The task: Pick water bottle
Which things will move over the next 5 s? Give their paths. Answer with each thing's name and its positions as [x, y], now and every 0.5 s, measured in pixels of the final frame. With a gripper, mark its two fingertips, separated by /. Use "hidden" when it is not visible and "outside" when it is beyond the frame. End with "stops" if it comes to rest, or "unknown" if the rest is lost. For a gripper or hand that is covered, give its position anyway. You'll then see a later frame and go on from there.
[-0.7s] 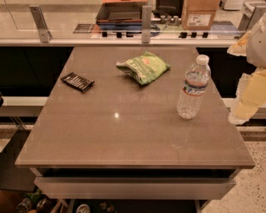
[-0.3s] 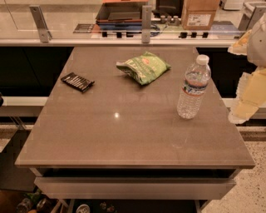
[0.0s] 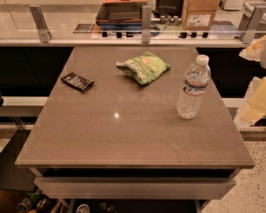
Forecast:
robot gripper: [237, 123]/[240, 55] [245, 134]/[259, 68] [249, 144]/[264, 85] [244, 145]/[264, 90] [238, 145]/[264, 93] [228, 143]/[257, 94] [208, 137]/[237, 93] [198, 132]/[226, 92] [189, 124]/[218, 87] [182, 114]/[209, 79] [178, 101]/[200, 74]

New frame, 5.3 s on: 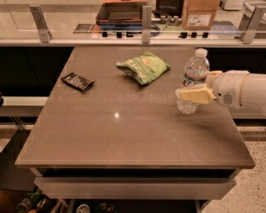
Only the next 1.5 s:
clear plastic water bottle: [193, 82] [192, 79] [185, 67] [180, 57]
robot gripper: [176, 93]/[194, 74] [176, 89]/[190, 74] [170, 78]/[184, 62] [165, 69]/[180, 52]

